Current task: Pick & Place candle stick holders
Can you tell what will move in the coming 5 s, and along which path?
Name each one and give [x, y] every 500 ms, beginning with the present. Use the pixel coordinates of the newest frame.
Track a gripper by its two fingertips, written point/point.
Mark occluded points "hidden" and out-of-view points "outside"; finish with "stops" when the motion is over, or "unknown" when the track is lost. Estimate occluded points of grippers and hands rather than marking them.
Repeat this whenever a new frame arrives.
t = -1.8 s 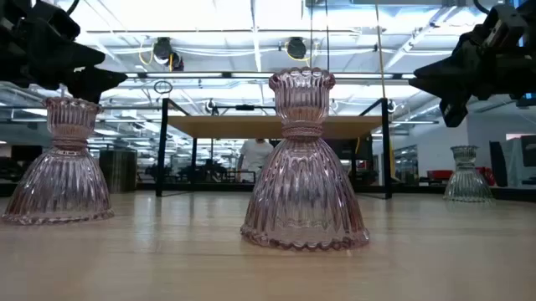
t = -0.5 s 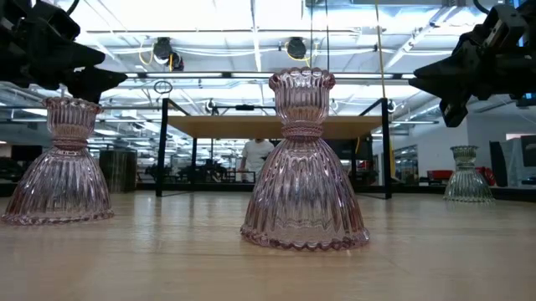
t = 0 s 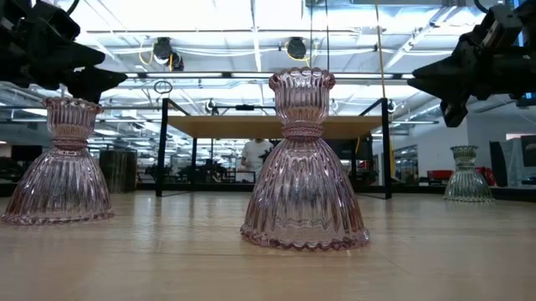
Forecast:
robot's left gripper: [125, 78]/[104, 59] [126, 74]/[104, 65] [127, 63]/[106, 51] [127, 36]/[106, 18] [127, 36]/[106, 18] [127, 37]/[106, 18] [127, 36]/[106, 17] [126, 34]/[106, 13] [126, 35]/[105, 12] [127, 36]/[105, 12] [129, 39]/[111, 16]
robot's right gripper: [409, 88]/[408, 93] [411, 51]/[410, 58] [418, 35]/[416, 42] [413, 14]/[412, 20] [417, 63]/[419, 67] [462, 104]/[464, 103] [462, 109]/[471, 108] [455, 119]/[470, 115] [477, 146]/[491, 139] [473, 148]/[488, 144] [470, 146]/[485, 143]

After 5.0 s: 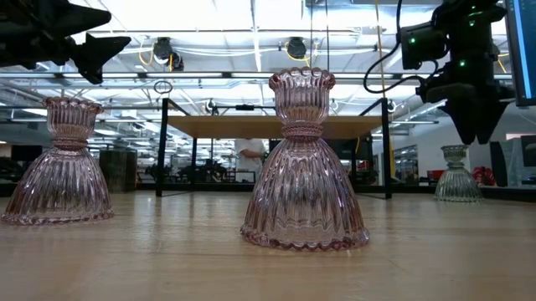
pale green glass candle holder: [457, 174] [457, 174] [457, 174] [459, 174] [459, 174] [459, 174] [458, 173] [461, 146] [456, 92] [405, 39] [361, 16]
robot's right gripper: [470, 146]/[485, 143] [471, 146]/[487, 143] [451, 144]/[468, 145] [456, 158]/[474, 156] [454, 162]/[465, 161] [458, 162]/[460, 162] [457, 156]/[459, 156] [468, 134]/[469, 134] [455, 73]/[456, 75] [423, 26]/[424, 29] outside

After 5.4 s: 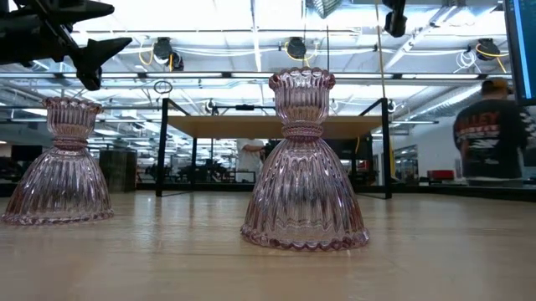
pale green glass candle holder: [328, 2] [327, 7] [330, 38] [332, 69] [332, 89] [337, 96] [337, 105] stops
robot's right gripper: outside outside [346, 17]/[347, 18] [333, 72]/[334, 73] [340, 75]/[342, 76] [340, 82]/[341, 83] [339, 95]/[340, 96] [342, 99]/[344, 100] [340, 101]/[344, 103] [339, 101]/[344, 103] [337, 98]/[345, 102]

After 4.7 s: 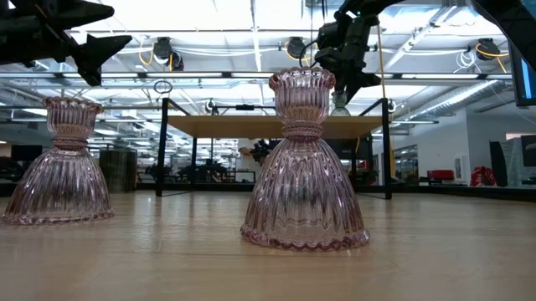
robot's left gripper: [130, 37]/[114, 11] [130, 37]/[114, 11] [130, 37]/[114, 11] [130, 37]/[114, 10] [130, 40]/[114, 8] [128, 27]/outside [129, 27]/outside [143, 36]/[134, 4] [164, 26]/outside [150, 25]/outside [54, 50]/[81, 8]
robot's right gripper: [338, 100]/[345, 104] [337, 93]/[344, 97] [341, 63]/[348, 69] [369, 13]/[374, 22] outside outside outside [409, 9]/[409, 9] [412, 32]/[412, 32] [411, 50]/[411, 50] [406, 58]/[406, 58]

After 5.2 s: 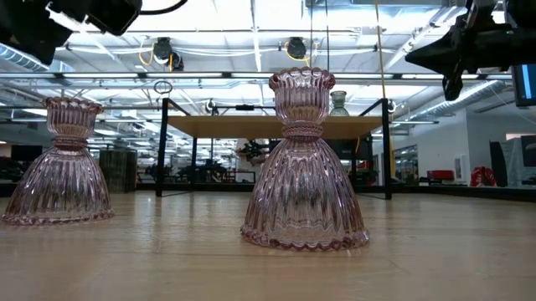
pink glass candle holder: [63, 164] [63, 164] [63, 164] [59, 163] [52, 162] [79, 143] [124, 112] [250, 35] [276, 18] [289, 32] [295, 40]
robot's left gripper: [43, 69]/[72, 32] [30, 117]/[60, 95] [52, 125]/[79, 105] [47, 126]/[74, 106] [29, 154]/[52, 137] [46, 145]/[49, 142] [119, 90]/[122, 85] [231, 24]/[233, 19] [259, 11]/[261, 7] [274, 27]/[276, 24] [281, 32]/[283, 29]
robot's right gripper: [405, 58]/[405, 58] [406, 57]/[406, 57] [406, 57]/[406, 57] [406, 57]/[406, 57] [406, 57]/[406, 57] [406, 57]/[406, 57] [408, 40]/[408, 40] [406, 12]/[406, 12] outside outside [313, 2]/[313, 9]

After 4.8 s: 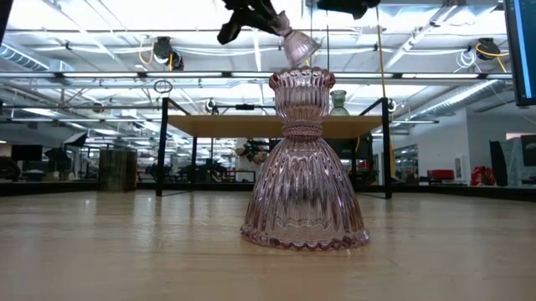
pink glass candle holder: [295, 40] [296, 39] [302, 33] [307, 30] [307, 31] [307, 31] [308, 32] [306, 44] [308, 62] [310, 65] [312, 68]
robot's left gripper: [280, 32]/[282, 29] [282, 31]/[284, 28] [288, 24]/[289, 21] [291, 23]/[293, 20] [292, 23]/[294, 19] [292, 23]/[297, 16] [292, 23]/[297, 15] [290, 24]/[294, 16] [283, 13]/[287, 5] [263, 32]/[267, 26] [234, 51]/[238, 47]
robot's right gripper: outside/[318, 5] [302, 6]/[304, 12] [288, 20]/[292, 24] [284, 18]/[288, 22] [284, 18]/[287, 21] [285, 18]/[288, 21] [286, 23]/[289, 25] [289, 35]/[292, 37] [295, 54]/[299, 56] [297, 56]/[302, 59] [299, 55]/[306, 60]

